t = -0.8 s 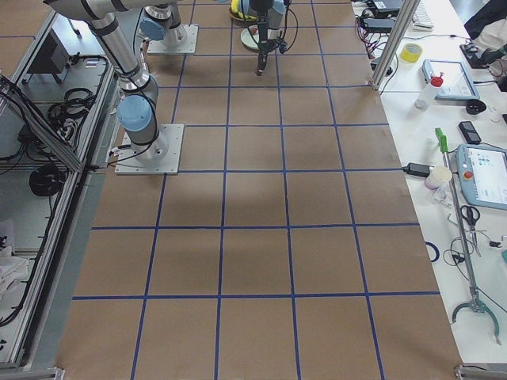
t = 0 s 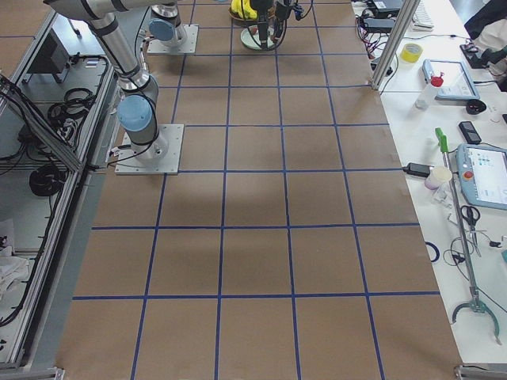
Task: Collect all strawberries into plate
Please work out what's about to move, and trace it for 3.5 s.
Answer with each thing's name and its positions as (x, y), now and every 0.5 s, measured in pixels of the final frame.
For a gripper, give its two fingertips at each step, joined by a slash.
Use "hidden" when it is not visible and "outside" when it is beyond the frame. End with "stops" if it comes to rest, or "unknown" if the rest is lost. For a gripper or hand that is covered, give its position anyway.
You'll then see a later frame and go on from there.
robot's left gripper: (274, 39)/(274, 43) (267, 31)/(267, 35) (264, 31)/(263, 35) (266, 24)/(264, 32) (273, 2)/(272, 13) outside outside outside

